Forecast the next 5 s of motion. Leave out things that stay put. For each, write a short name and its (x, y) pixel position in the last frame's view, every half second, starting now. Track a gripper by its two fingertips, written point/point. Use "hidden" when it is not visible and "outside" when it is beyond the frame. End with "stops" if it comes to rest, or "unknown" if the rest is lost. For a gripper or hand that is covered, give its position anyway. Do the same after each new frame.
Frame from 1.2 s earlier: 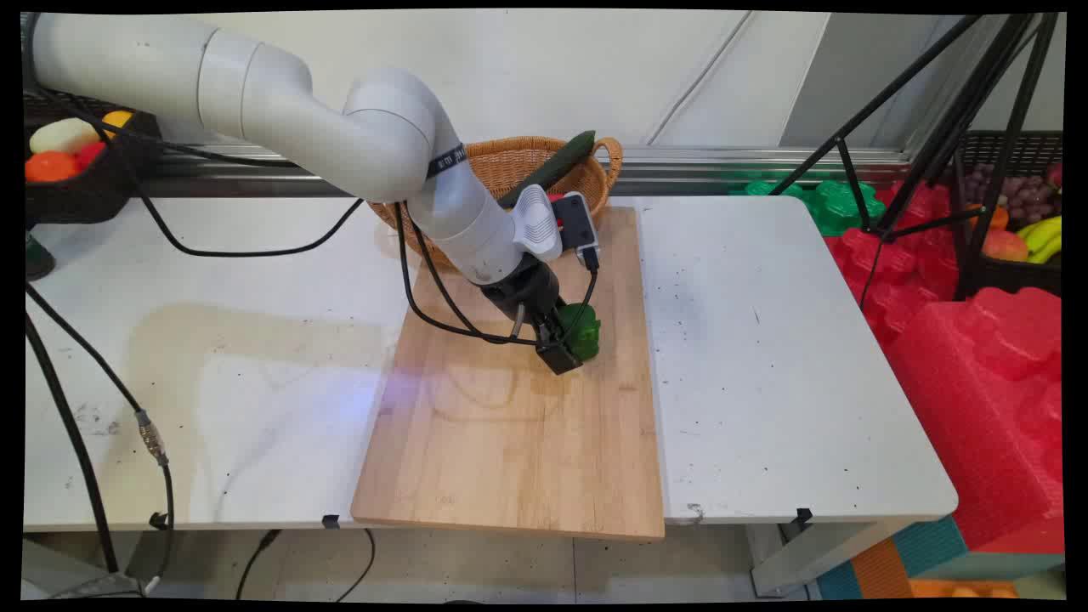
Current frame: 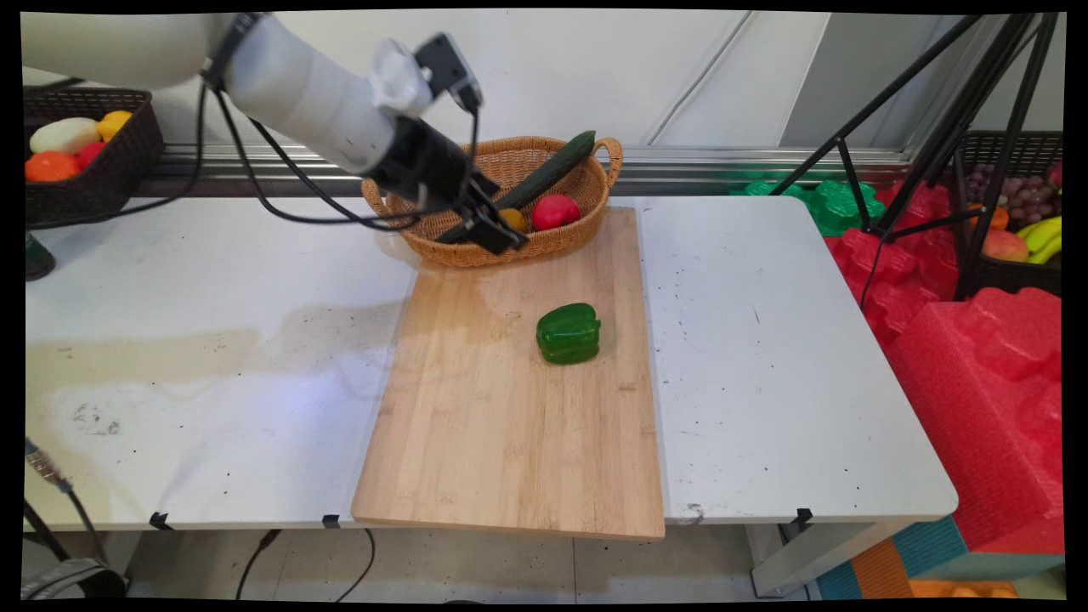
dark green cucumber: (520, 190) (520, 190) (520, 190) (520, 190) (520, 190) (520, 190) (527, 165) (538, 134) (570, 116) (566, 193) (517, 307)
black robot gripper: (501, 250)/(524, 241) (485, 192)/(503, 187) (510, 164)/(517, 154) (531, 163)/(531, 150) (542, 171)/(537, 156) (552, 179)/(543, 162) (562, 154)/(552, 137) (573, 121)/(564, 104) (597, 118)/(605, 94) (576, 207)/(604, 181) (508, 336)/(549, 306)

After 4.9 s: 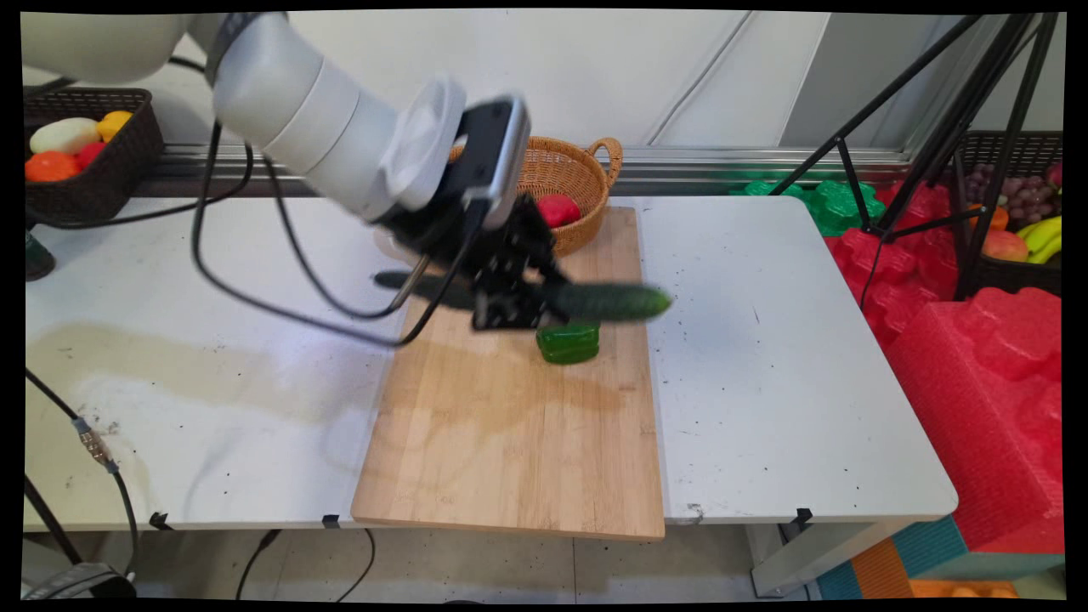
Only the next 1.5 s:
dark green cucumber: (524, 297) (482, 364) (478, 394) (473, 413)
black robot gripper: (515, 325)/(556, 296) (472, 395)/(510, 362) (462, 423)/(497, 392) (457, 439)/(493, 410)

